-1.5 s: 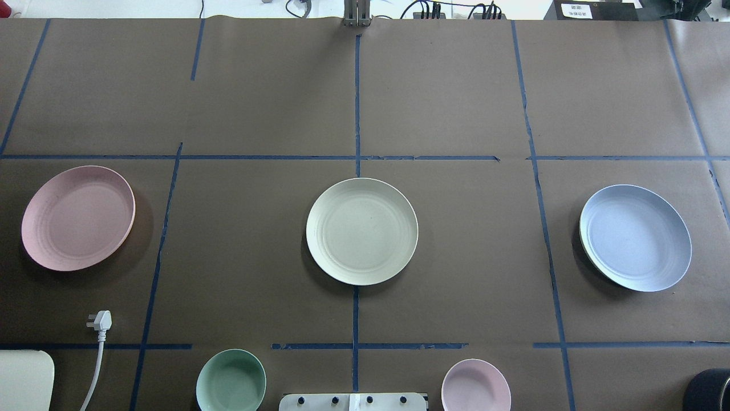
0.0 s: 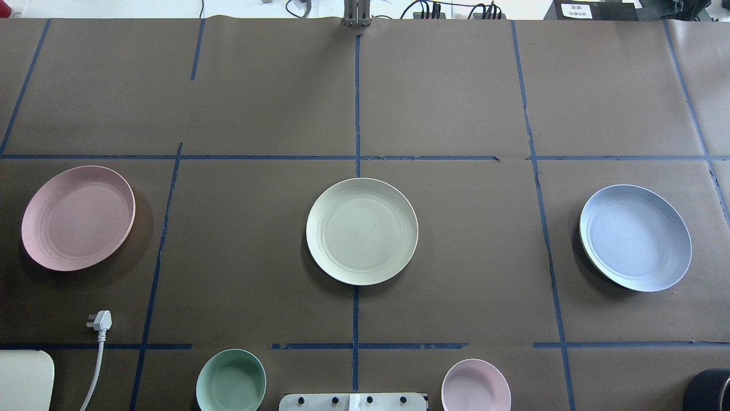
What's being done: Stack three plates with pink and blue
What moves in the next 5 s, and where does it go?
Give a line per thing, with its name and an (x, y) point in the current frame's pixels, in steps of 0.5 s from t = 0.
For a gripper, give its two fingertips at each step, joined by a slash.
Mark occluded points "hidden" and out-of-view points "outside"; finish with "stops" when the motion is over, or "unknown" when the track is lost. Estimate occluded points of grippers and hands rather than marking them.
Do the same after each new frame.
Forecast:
pink plate: (79, 218) (79, 218) (79, 218) (79, 219) (85, 217) (138, 189) (191, 160) (255, 154) (345, 199) (367, 223) (365, 227)
robot's left gripper: outside outside/(18, 212) outside/(35, 222) (14, 228)/(48, 224) (29, 229)/(33, 229) (2, 213)/(4, 212) (71, 155)/(73, 153) (214, 174)/(215, 173) (297, 221)/(299, 219) (313, 242)/(315, 241) (310, 245)/(316, 242)
robot's right gripper: outside outside outside outside outside outside outside (725, 154)/outside (702, 156)/outside stops

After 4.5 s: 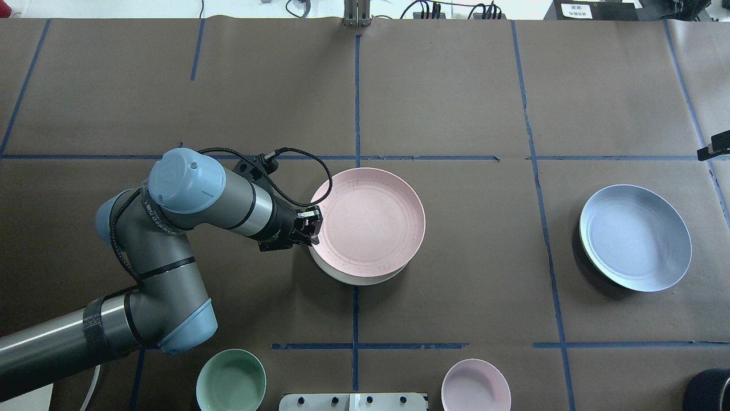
blue plate: (635, 237) (635, 237) (635, 237) (635, 237) (635, 237) (635, 237) (635, 236) (638, 225) (645, 208) (621, 167) (532, 151)
robot's left gripper: (313, 242)/(315, 241) (311, 245)/(315, 243) (292, 242)/(327, 224) (266, 221)/(307, 198) (250, 209)/(293, 186) (241, 206)/(285, 183) (237, 205)/(280, 182) (234, 204)/(278, 181) (208, 201)/(252, 179) (132, 176)/(180, 168) (28, 139)/(78, 142)
robot's right gripper: (700, 156)/outside (699, 157)/outside (691, 163)/(729, 168) (674, 187)/(712, 190) (671, 217)/(708, 219) (670, 226)/(706, 228) (674, 228)/(690, 229) (680, 229)/(683, 229) (700, 209)/(702, 209) (681, 172)/(682, 173) (583, 151)/(585, 152)

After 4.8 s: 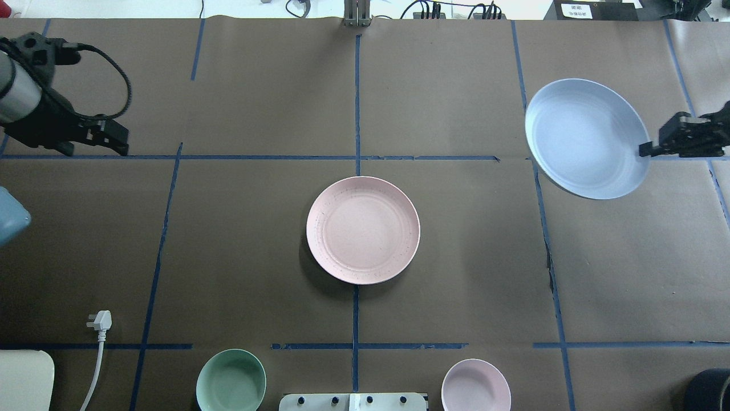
blue plate: (587, 138) (476, 165) (405, 200) (368, 221) (365, 227) stops
robot's left gripper: (77, 153)/(128, 152) outside/(38, 134) outside outside outside outside outside outside outside outside outside
robot's right gripper: (641, 153)/(643, 154) (525, 172)/(526, 173) (448, 210)/(450, 210) (421, 226)/(424, 226) (417, 228)/(425, 229) (409, 222)/(442, 227) (454, 187)/(495, 190) (593, 170)/(632, 162) (704, 181)/outside outside outside

